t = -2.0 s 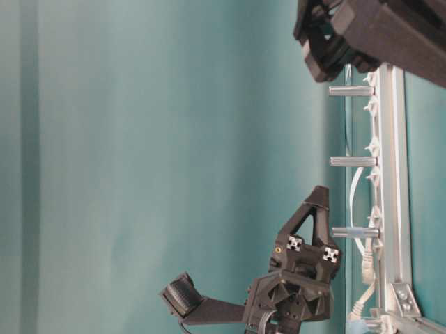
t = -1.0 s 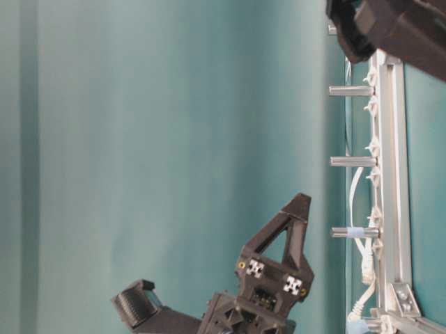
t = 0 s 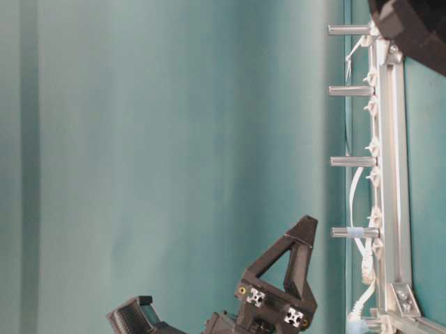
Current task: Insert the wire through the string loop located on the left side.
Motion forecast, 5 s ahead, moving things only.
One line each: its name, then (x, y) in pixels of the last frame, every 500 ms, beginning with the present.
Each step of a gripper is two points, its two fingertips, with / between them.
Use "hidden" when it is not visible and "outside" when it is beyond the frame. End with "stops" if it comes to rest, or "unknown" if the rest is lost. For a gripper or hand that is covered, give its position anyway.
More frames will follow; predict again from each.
left gripper: (313, 218)/(311, 217) (317, 219)/(315, 218) (322, 221)/(318, 219) (327, 221)/(322, 219) (333, 223)/(326, 221) (337, 226)/(328, 225) (339, 226)/(328, 227) stops

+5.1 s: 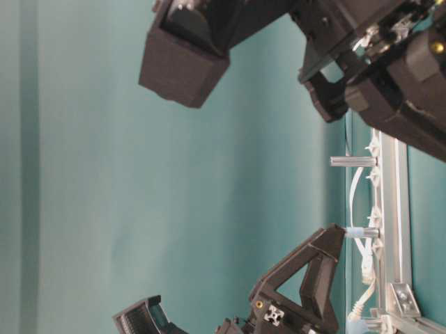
left gripper: (341, 227)/(328, 229) (339, 231)/(325, 232) (336, 234)/(322, 235) (340, 260)/(325, 256) (365, 312)/(347, 296) outside outside outside outside outside outside

